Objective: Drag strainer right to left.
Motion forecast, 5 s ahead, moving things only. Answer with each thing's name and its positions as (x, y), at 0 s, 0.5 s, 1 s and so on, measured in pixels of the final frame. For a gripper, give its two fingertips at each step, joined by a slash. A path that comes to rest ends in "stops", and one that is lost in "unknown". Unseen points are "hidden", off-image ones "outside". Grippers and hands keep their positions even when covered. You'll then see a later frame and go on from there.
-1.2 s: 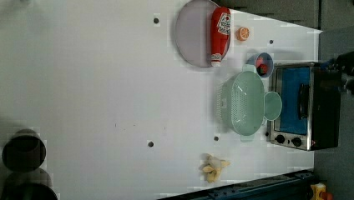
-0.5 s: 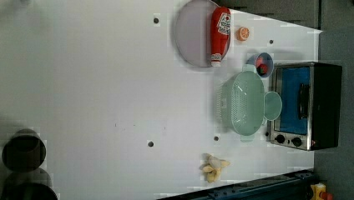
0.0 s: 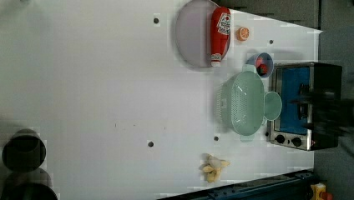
green oval strainer: (243, 103) (243, 103) (240, 105) (236, 107) (225, 107) (205, 110) (189, 107) (174, 111) (161, 111) (149, 112) (136, 113)
black robot gripper: (290, 102)/(303, 126) (238, 102)/(247, 125) (230, 101)/(233, 126) (226, 100)/(226, 126) (214, 98)/(213, 126) (187, 104)/(188, 129) (171, 97)/(169, 126) (155, 103)/(156, 133) (141, 101)/(141, 131) (127, 99)/(126, 130) (113, 106)/(115, 135)

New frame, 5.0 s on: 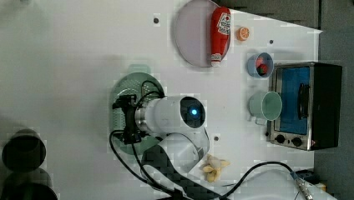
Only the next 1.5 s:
black robot gripper: (113, 106)/(114, 134) (128, 104)/(138, 133) (219, 71)/(232, 100) (334, 60)/(337, 88)

